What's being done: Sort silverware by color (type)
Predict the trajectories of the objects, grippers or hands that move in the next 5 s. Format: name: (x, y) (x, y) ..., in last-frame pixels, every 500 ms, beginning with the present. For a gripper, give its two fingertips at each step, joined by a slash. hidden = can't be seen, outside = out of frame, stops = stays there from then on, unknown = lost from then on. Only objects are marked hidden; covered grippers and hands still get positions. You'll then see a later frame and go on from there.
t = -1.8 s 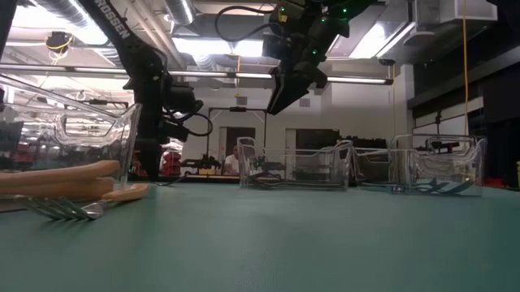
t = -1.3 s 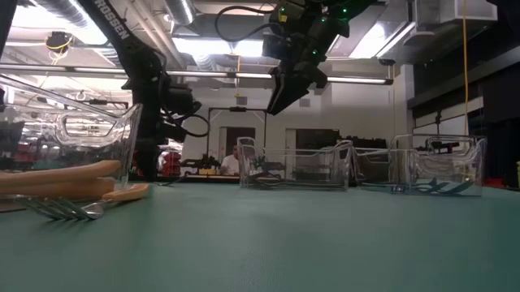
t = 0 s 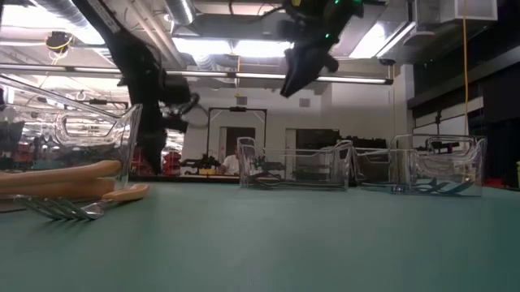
dark metal fork: (160, 174) (187, 123) (229, 66) (246, 26) (254, 10) (255, 5) (255, 2) (255, 2) (257, 2) (253, 2) (260, 10)
robot's left gripper: (158, 176)/(158, 176) (188, 125)/(188, 125) (235, 57)/(235, 57) (248, 17)/(248, 17) outside outside outside outside outside outside outside
robot's right gripper: (285, 97)/(282, 95) (293, 71)/(293, 71) (271, 47)/(273, 50) (265, 30)/(265, 35) (253, 1)/(252, 8) outside outside outside outside outside outside

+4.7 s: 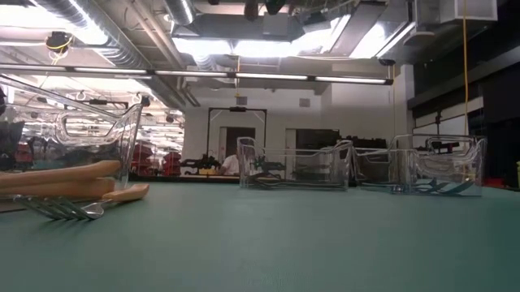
dark metal fork: (252, 2) (268, 16) (284, 54) (292, 109) (291, 140) (294, 158) (291, 182) stops
robot's left gripper: outside outside (253, 9)/(253, 3) (240, 34)/(239, 28) (235, 32)/(234, 25) (233, 35)/(232, 28) (231, 39)/(229, 32) (230, 33)/(229, 25) (241, 24)/(240, 13) outside (118, 19)/(114, 4)
robot's right gripper: outside outside (279, 44)/(279, 44) (287, 108)/(287, 108) (291, 145)/(291, 145) (295, 159)/(295, 159) (295, 159)/(295, 159) (294, 159)/(295, 159) (290, 143)/(291, 142) (266, 105)/(264, 105) (230, 68)/(225, 67)

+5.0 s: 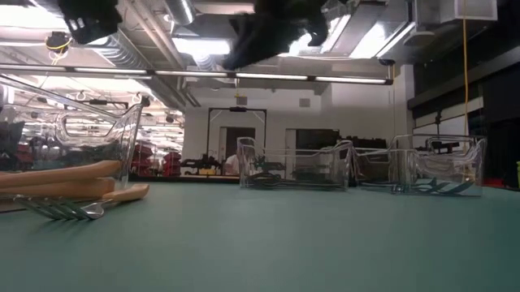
fork with wooden handle: (86, 204) (86, 204) (86, 204) (86, 204) (86, 204) (86, 204) (86, 204) (86, 204) (106, 204) (127, 204) (130, 215)
robot's left gripper: (121, 17)/(117, 2) (95, 51)/(91, 41) (103, 53)/(100, 43) (110, 54)/(108, 45) (112, 54)/(110, 45) (136, 36)/(136, 25) (153, 41)/(155, 31) (157, 45)/(159, 36) stops
robot's right gripper: (235, 71)/(230, 71) (191, 70)/(180, 67) (161, 128)/(150, 119) (135, 140)/(126, 129) (131, 134)/(123, 125) (132, 134)/(124, 125) (141, 154)/(134, 146) (149, 160)/(145, 153) (153, 171)/(149, 165) (150, 188)/(145, 183) (146, 200)/(135, 195)

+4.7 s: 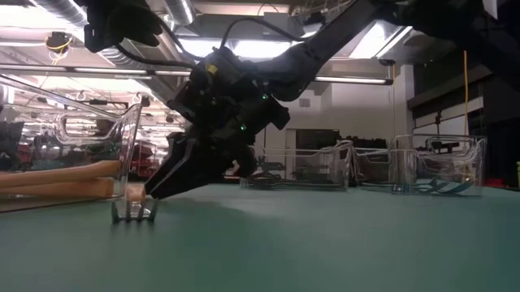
fork with wooden handle: (135, 204) (126, 222) (122, 230) stops
robot's left gripper: (159, 43)/(161, 34) (159, 43)/(161, 33) (161, 39)/(163, 30) outside outside outside outside (246, 26)/(226, 9) (157, 128)/(131, 123) (141, 179)/(114, 180) (143, 185)/(116, 187)
robot's right gripper: (153, 194)/(146, 189) (141, 204)/(127, 199) (195, 173)/(180, 174) (275, 79)/(257, 91) (366, 15)/(343, 33) outside outside outside outside outside outside

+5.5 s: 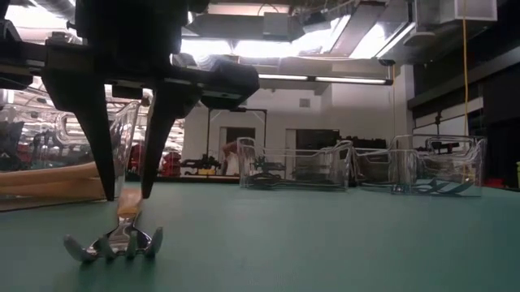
fork with wooden handle: (122, 230) (122, 230) (122, 230) (122, 230) (122, 230) (122, 229) (125, 229) (134, 228) (151, 215) (148, 80) (65, 28)
robot's left gripper: (138, 203)/(111, 205) (179, 165)/(153, 167) (199, 140)/(171, 142) (137, 182)/(104, 185) (193, 161)/(159, 166) (171, 180)/(135, 186) (151, 210)/(118, 215) (147, 221)/(116, 225) (145, 218)/(136, 219) (183, 92)/(175, 92) (52, 31)/(44, 29)

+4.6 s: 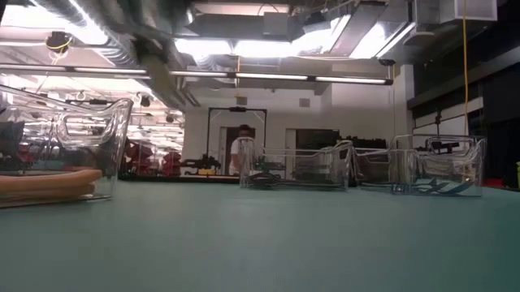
fork with wooden handle: (146, 47) (45, 23) (23, 34) (3, 50) (6, 101) (41, 178) stops
robot's left gripper: (160, 66)/(152, 66) (33, 24)/(24, 22) outside outside outside outside outside (22, 24)/outside outside outside outside

